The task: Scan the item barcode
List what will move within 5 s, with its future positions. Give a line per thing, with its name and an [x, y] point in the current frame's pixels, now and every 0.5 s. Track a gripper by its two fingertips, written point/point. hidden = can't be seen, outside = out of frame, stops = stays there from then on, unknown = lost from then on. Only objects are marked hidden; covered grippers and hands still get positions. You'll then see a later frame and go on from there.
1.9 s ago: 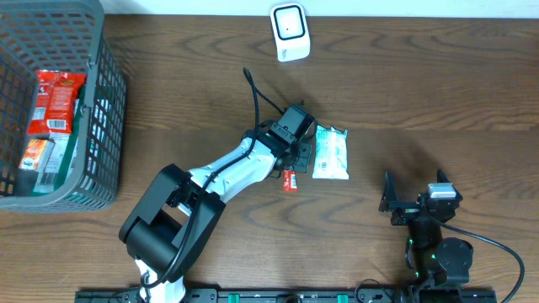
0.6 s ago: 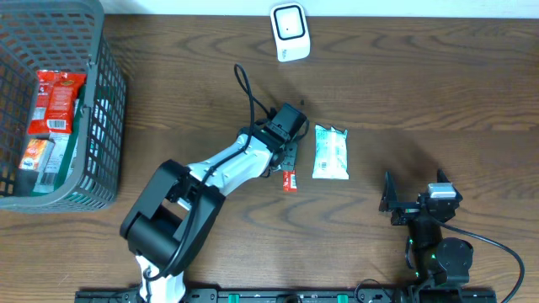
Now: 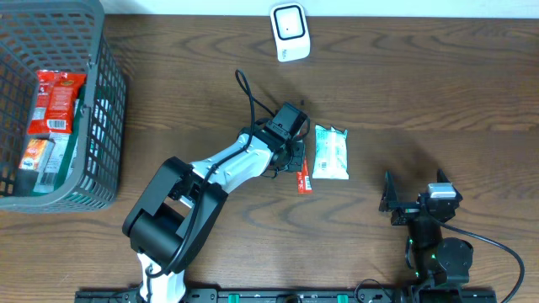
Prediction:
robot's left gripper: [291, 162]/[293, 162] [276, 144]/[289, 145] [258, 145]/[293, 150] [189, 89]/[227, 83] [26, 105]/[58, 75] [13, 140]/[39, 108] [25, 155]/[51, 131] [35, 156]/[60, 139] [41, 155]/[58, 145] [44, 149]/[46, 147] outside

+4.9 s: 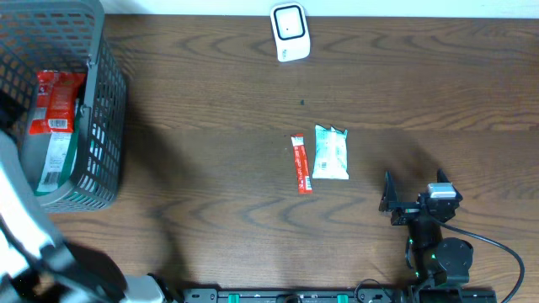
small orange and white pack: hidden hidden [221, 148] [247, 157] [258, 161] stops
red snack bag: [56, 102] [56, 102] [56, 102] [56, 102] [56, 102] [56, 102] [56, 102] [56, 102] [57, 101] [58, 99] [50, 83]
robot's left gripper: outside [113, 106]/[115, 104] [231, 148]/[234, 147] [259, 159]/[262, 159] [245, 161]/[274, 158] [192, 103]/[226, 95] [56, 83]/[88, 58] [11, 109]/[46, 84] [36, 113]/[70, 96] [50, 123]/[83, 110] [59, 115]/[66, 112]

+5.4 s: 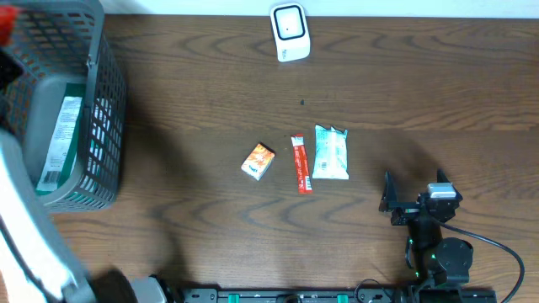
red snack bag: [2, 29] [78, 69] [170, 114] [207, 143] [216, 151] [217, 151] [216, 148] [216, 146] [224, 146] [230, 147] [231, 148]
robot's left gripper: outside [81, 103]/[84, 101] [176, 137]/[179, 136] [201, 152]/[203, 151] [204, 157]/[206, 156] [207, 156]/[209, 155] [205, 153]/[208, 153] [206, 150]/[208, 149] [205, 161]/[215, 157] [213, 149]/[219, 147] [217, 153]/[220, 152]

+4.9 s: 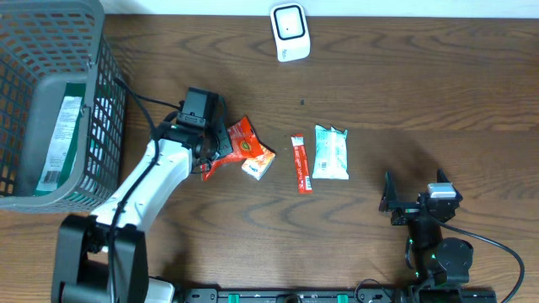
red stick sachet: [302, 163] [302, 163] [302, 163] [302, 163] [308, 165] [319, 171] stops
small orange and white pack: [258, 161] [263, 162] [267, 162] [267, 162] [285, 166] [300, 174] stops
red snack bag: [230, 147] [232, 150] [233, 151] [233, 151] [254, 159] [269, 167] stops
robot's left gripper: [217, 148]/[219, 147] [223, 166]/[226, 165] [216, 137]/[219, 136] [202, 141]/[206, 140] [229, 159]/[233, 157] [246, 166]/[251, 165] [215, 140]/[238, 135] [35, 91]/[77, 65] [33, 134]/[74, 113] [68, 149]/[105, 132] [82, 151]/[103, 141]

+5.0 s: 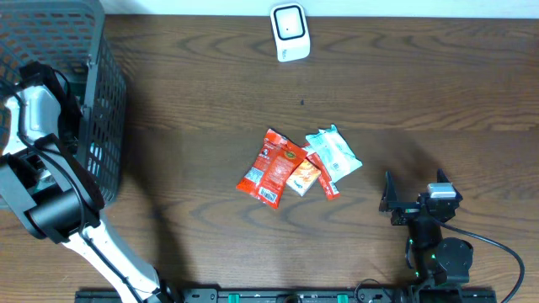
green 3M glove package: [67, 140] [67, 140] [62, 131] [48, 109] [30, 77] [69, 133] [175, 150] [212, 158] [214, 162] [212, 163] [220, 162]
robot's left gripper: [82, 151]/[103, 141] [80, 151]/[103, 139] [87, 146]/[89, 145] [42, 106]/[44, 105] [31, 93]/[34, 91] [91, 159]/[94, 158] [176, 167]/[178, 166] [222, 166]/[225, 165] [214, 149]/[227, 145] [180, 178]/[184, 177] [194, 192]/[199, 191]

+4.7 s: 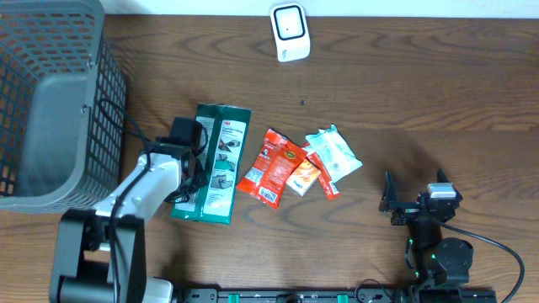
green 3M glove package: [212, 163] [226, 161] stops
robot's left gripper: [181, 188]/[185, 187] [199, 193]/[204, 191] [195, 177]/[207, 173] [218, 172]/[229, 169] [215, 179]/[227, 177] [207, 177]/[220, 175] [157, 169]/[170, 164] [148, 173]/[163, 168] [143, 176]/[179, 165] stops
robot's right gripper: [389, 173]/[435, 171] [389, 173]/[435, 171] [389, 173]/[435, 171] [389, 173]/[435, 171] [389, 173]/[435, 171] [389, 173]/[435, 171] [389, 173]/[435, 171] [389, 173]/[435, 171] [389, 173]/[435, 171] [383, 174]/[428, 169] [402, 160]/[455, 153]

